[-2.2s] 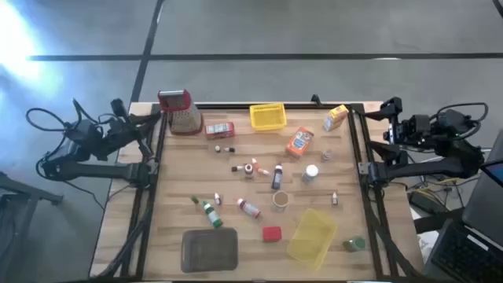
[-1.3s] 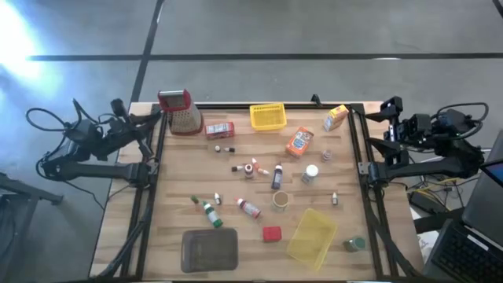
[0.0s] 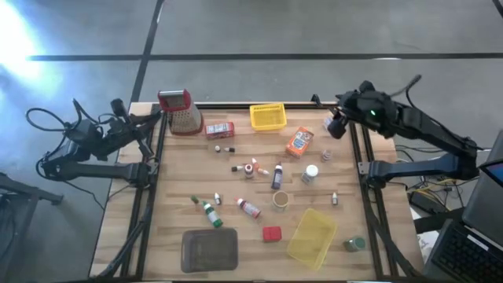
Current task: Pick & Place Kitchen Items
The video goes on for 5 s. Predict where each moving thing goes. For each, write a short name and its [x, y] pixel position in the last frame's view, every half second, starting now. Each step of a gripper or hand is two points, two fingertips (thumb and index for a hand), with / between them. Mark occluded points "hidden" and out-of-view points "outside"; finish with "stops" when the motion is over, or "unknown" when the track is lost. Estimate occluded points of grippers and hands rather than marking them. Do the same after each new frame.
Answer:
human hand: outside outside outside [380, 281]/[384, 270] [373, 281]/[377, 267] [366, 281]/[370, 266] [364, 281]/[368, 264] [363, 281]/[367, 263] [365, 281]/[369, 263] [366, 281]/[371, 263] [371, 281]/[376, 263]
robot's right gripper: [327, 106]/[334, 97] [323, 103]/[325, 95] [330, 104]/[330, 98] [334, 110]/[334, 102] [336, 115]/[333, 103] [335, 118]/[332, 108] [338, 121]/[333, 111] [338, 118]/[333, 108] [338, 117]/[334, 108] [338, 118]/[334, 107] [340, 120]/[337, 110]

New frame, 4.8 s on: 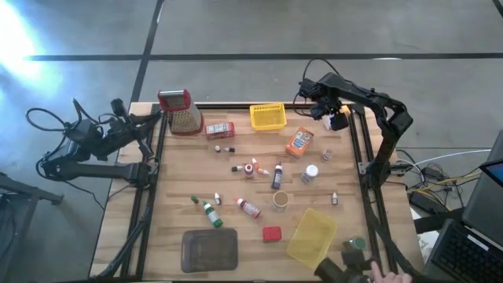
yellow juice carton: [336, 117] [339, 119] [336, 116] [315, 108] [288, 97] [270, 89] [281, 89] [278, 97] [278, 103] [280, 108] [280, 113]
robot's right gripper: [339, 118]/[335, 108] [342, 121]/[339, 112] [340, 117]/[338, 111] [325, 110]/[322, 103] [299, 98]/[296, 92] [279, 96]/[281, 90] [285, 94]/[290, 92] [279, 101]/[284, 100] [282, 106]/[287, 105] [281, 110]/[285, 109] [282, 116]/[288, 115]

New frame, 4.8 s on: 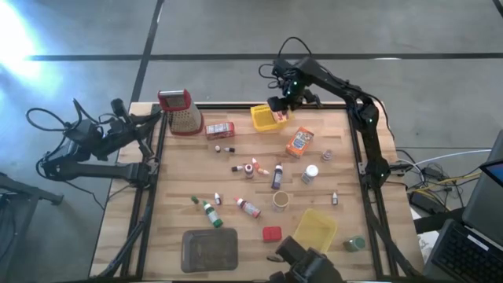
robot's right gripper: [282, 115]/[287, 114] [280, 116]/[288, 114] [275, 102]/[284, 100] [259, 105]/[262, 102] [265, 114]/[265, 114] [268, 109]/[268, 109] [266, 104]/[266, 104] [286, 88]/[286, 88] [308, 100]/[308, 100] [318, 116]/[318, 116] [311, 135]/[311, 135]

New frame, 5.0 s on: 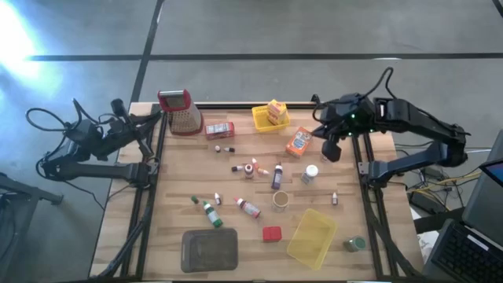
robot's right gripper: [311, 135]/[311, 135] [303, 152]/[303, 152] [313, 162]/[313, 162] [311, 164]/[313, 159] [310, 168]/[316, 156] [309, 177]/[316, 163] [308, 176]/[315, 165] [309, 176]/[314, 167] stops

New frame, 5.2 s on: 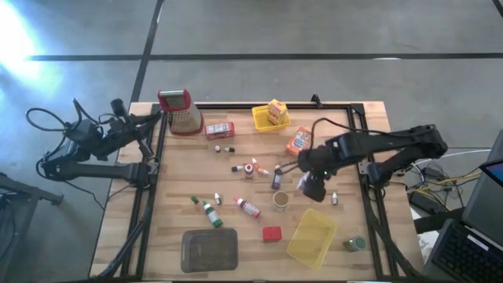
white-capped bottle: [306, 182] [313, 209] [313, 213] [313, 215] stops
robot's right gripper: [308, 187]/[310, 178] [318, 214]/[320, 203] [316, 218]/[319, 208] [314, 220]/[318, 211] [313, 221]/[317, 212] [313, 221]/[317, 211] [313, 224]/[318, 210] [314, 223]/[318, 210] [315, 205]/[319, 194] [313, 193]/[316, 183] [318, 176]/[320, 169]

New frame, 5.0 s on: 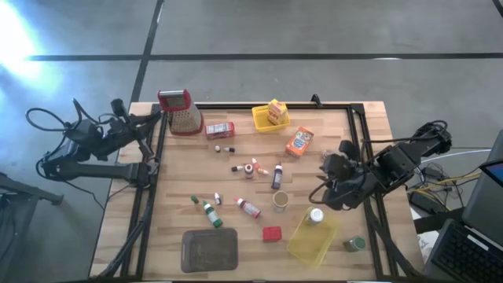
robot's left gripper: [173, 118]/[174, 118] [173, 118]/[174, 118] [173, 118]/[174, 118] [173, 118]/[174, 118] [173, 118]/[174, 118] [173, 118]/[174, 118] [173, 118]/[174, 118] [175, 120]/[175, 121] [178, 116]/[178, 116] [197, 148]/[196, 149] [218, 174]/[218, 174]
robot's right gripper: [318, 176]/[320, 169] [323, 172]/[324, 169] [322, 164]/[324, 161] [320, 148]/[323, 145] [321, 140]/[323, 138] [320, 140]/[322, 138] [318, 142]/[322, 137] [317, 142]/[322, 136] stops

